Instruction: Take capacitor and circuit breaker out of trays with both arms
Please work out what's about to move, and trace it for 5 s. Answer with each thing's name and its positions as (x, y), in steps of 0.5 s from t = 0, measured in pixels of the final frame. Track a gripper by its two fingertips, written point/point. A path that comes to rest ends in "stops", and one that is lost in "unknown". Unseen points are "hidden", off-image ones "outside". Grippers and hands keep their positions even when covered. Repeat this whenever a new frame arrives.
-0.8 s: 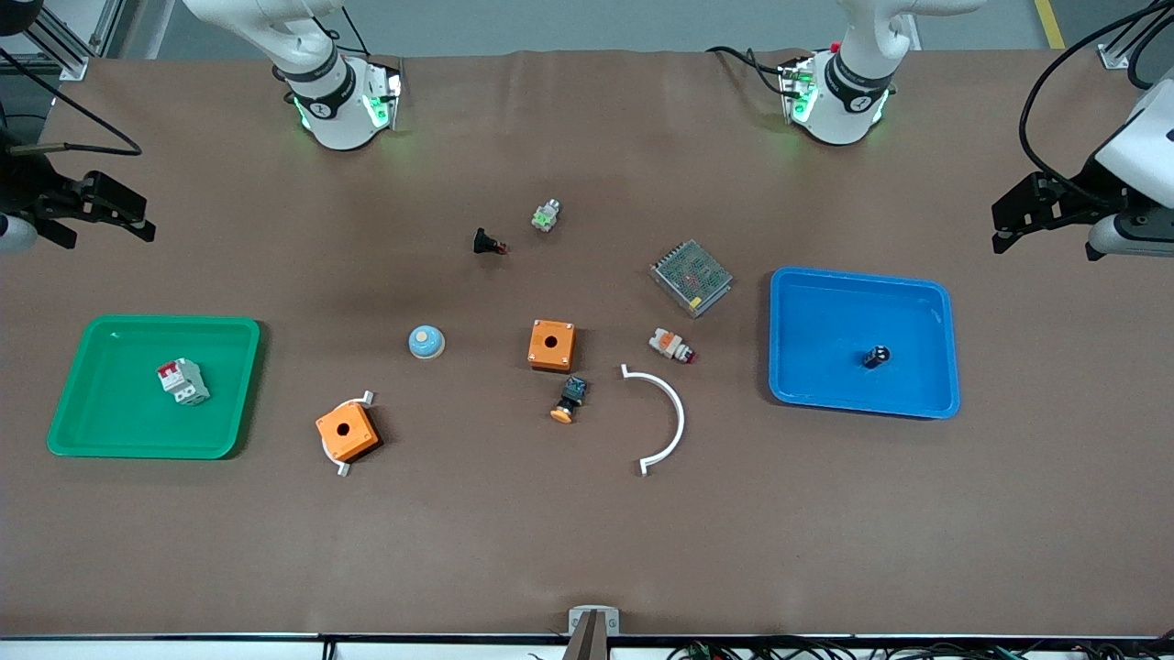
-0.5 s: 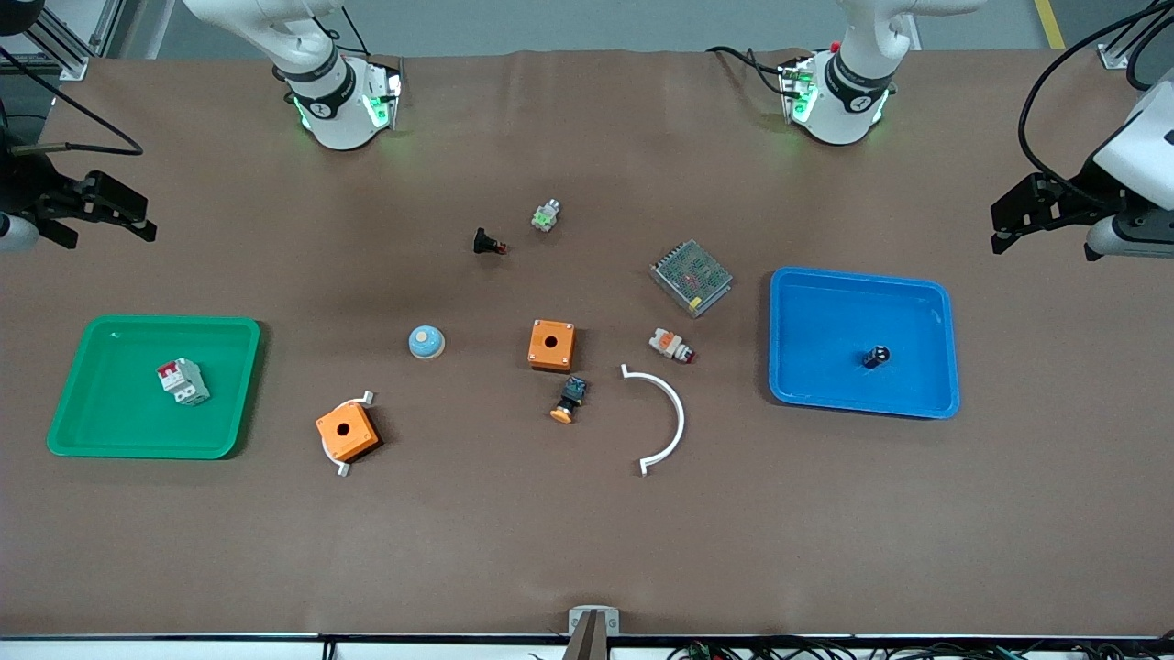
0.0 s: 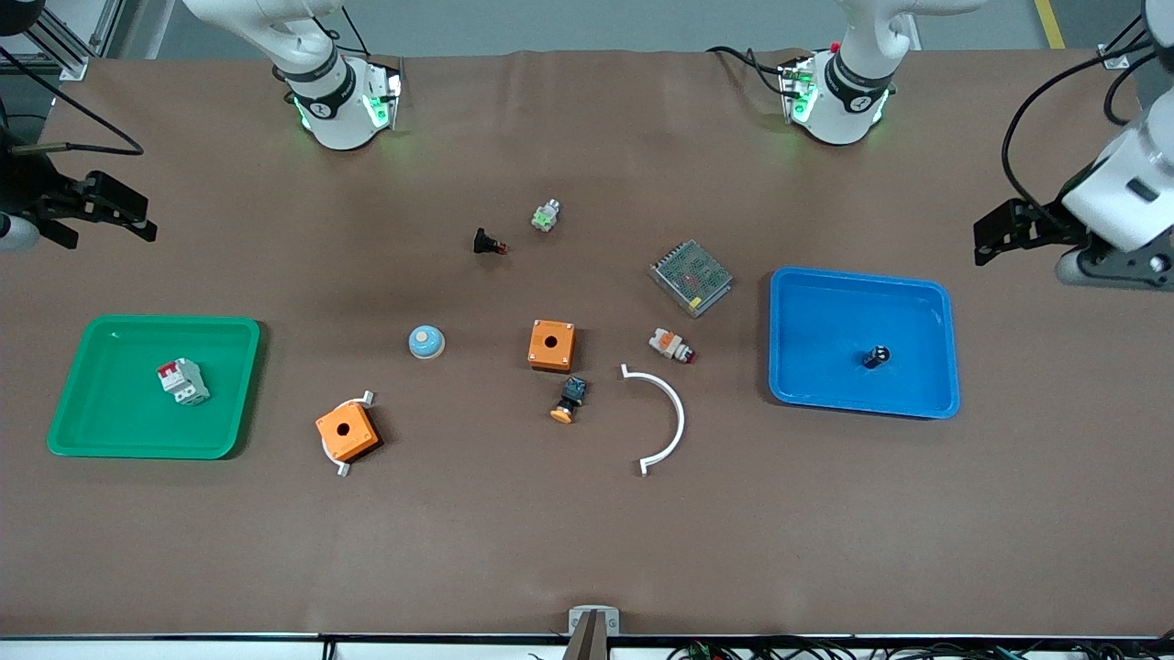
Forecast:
white and red circuit breaker: (183, 381) (183, 381) (183, 381) (183, 381) (183, 381) (207, 383) (234, 384) (279, 384) (401, 377) (468, 379) (475, 380)
small black capacitor: (877, 356) (877, 356) (877, 356) (877, 356) (877, 356) (842, 366) (800, 379) (767, 389) hidden hidden hidden
robot's left gripper: (980, 260)/(1061, 266) (942, 306)/(1009, 311) (901, 340)/(955, 348) (867, 347)/(916, 355) (861, 350)/(899, 357) (869, 355)/(886, 358) (846, 378)/(865, 381) (735, 391)/(754, 388) (632, 388)/(650, 384) (624, 408)/(642, 404) (614, 415)/(647, 408)
robot's right gripper: (80, 242)/(153, 235) (106, 290)/(174, 284) (83, 356)/(144, 339) (118, 372)/(167, 351) (146, 382)/(186, 362) (166, 386)/(185, 376) (168, 389)/(190, 380) (264, 383)/(288, 380) (399, 361)/(422, 364) (465, 369)/(485, 374) (460, 373)/(488, 379)

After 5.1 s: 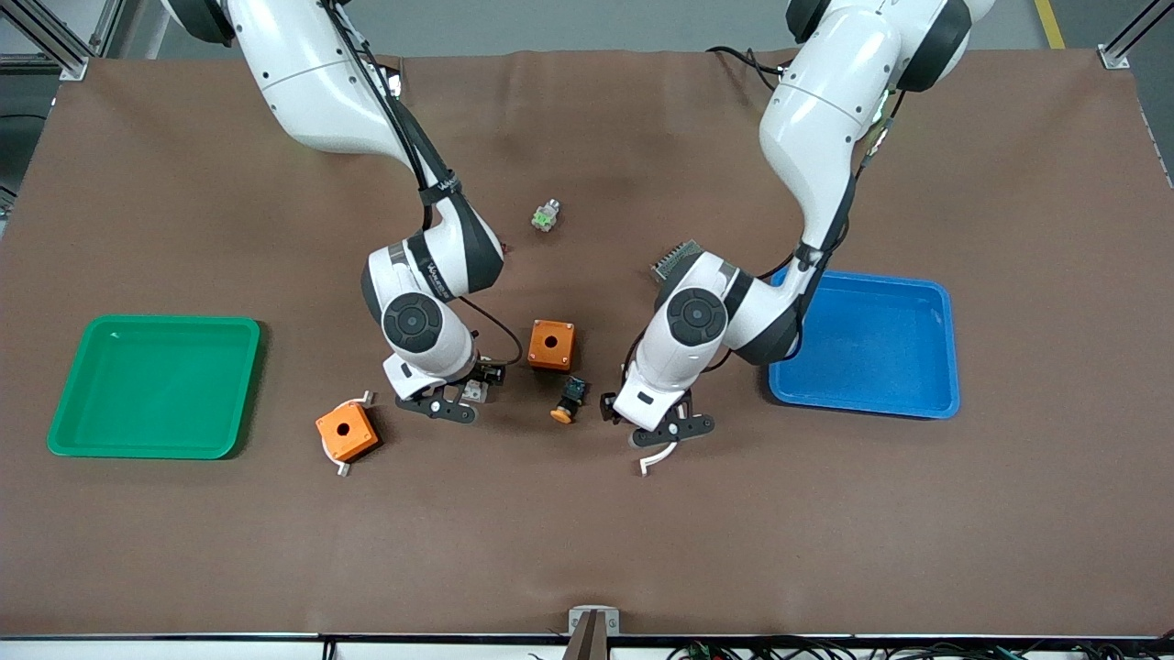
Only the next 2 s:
robot's left gripper: (614, 420)/(650, 412) (691, 426)/(745, 412) (859, 391)/(924, 384) (950, 308)/(1024, 312) (943, 267)/(1019, 274)
robot's right gripper: (455, 371)/(489, 379) (407, 347)/(460, 360) (249, 324)/(312, 322) (121, 289)/(190, 283) (64, 263)/(134, 258)

